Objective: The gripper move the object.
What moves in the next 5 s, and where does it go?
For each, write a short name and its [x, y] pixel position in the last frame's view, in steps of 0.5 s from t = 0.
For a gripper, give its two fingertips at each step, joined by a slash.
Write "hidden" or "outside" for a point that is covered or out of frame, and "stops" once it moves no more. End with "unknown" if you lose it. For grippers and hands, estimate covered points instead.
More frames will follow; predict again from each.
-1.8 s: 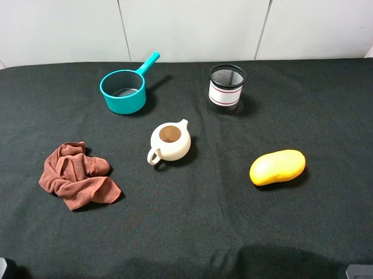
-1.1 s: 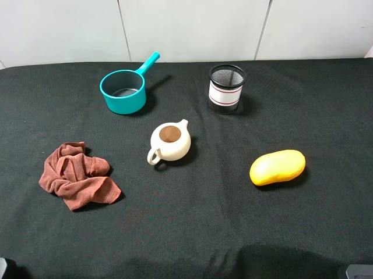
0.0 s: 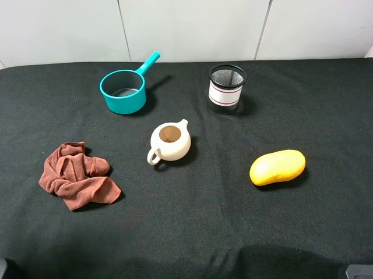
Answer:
black robot gripper: outside [0, 131]/[16, 150] [11, 134]/[27, 154] [30, 141]/[48, 162] [50, 150]/[66, 171] [59, 156]/[74, 176] [62, 160]/[76, 181] [64, 163]/[77, 183] [65, 163]/[77, 183] [65, 166]/[74, 182] [65, 173]/[69, 179]

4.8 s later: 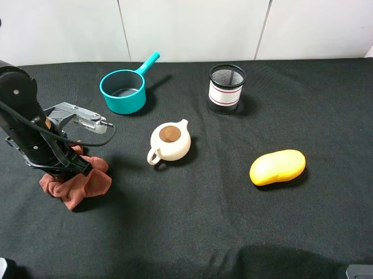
reddish-brown cloth: [75, 176] [74, 175] [73, 174] [77, 165] [74, 151] [69, 136] [59, 116] [43, 99] [57, 94] [66, 104] [71, 102]
black robot gripper: [65, 172]/[70, 179] [65, 175]/[68, 179] [64, 174]/[67, 177] [61, 155]/[66, 159] [51, 136]/[59, 139] [42, 120]/[52, 124] [27, 101]/[39, 105] [8, 85]/[21, 89] [25, 80]/[39, 82] [40, 90]/[52, 92] [48, 91]/[59, 92]

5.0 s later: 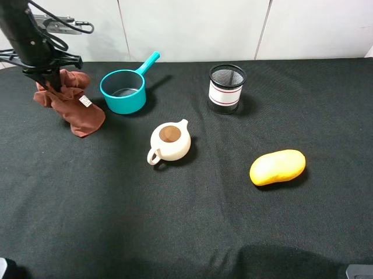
reddish-brown cloth: [71, 102] [78, 106] [83, 108] [84, 108] [84, 108] [84, 108] [83, 109] [82, 107] stops
black robot gripper: [48, 91]/[59, 92] [59, 97]/[69, 99] [69, 97]/[79, 99] [70, 98]/[80, 100] [71, 100]/[81, 102] [69, 102]/[83, 104] [64, 104]/[89, 106] [58, 98]/[88, 99] [50, 86]/[83, 86] [24, 54]/[66, 55] [2, 35]/[51, 36]

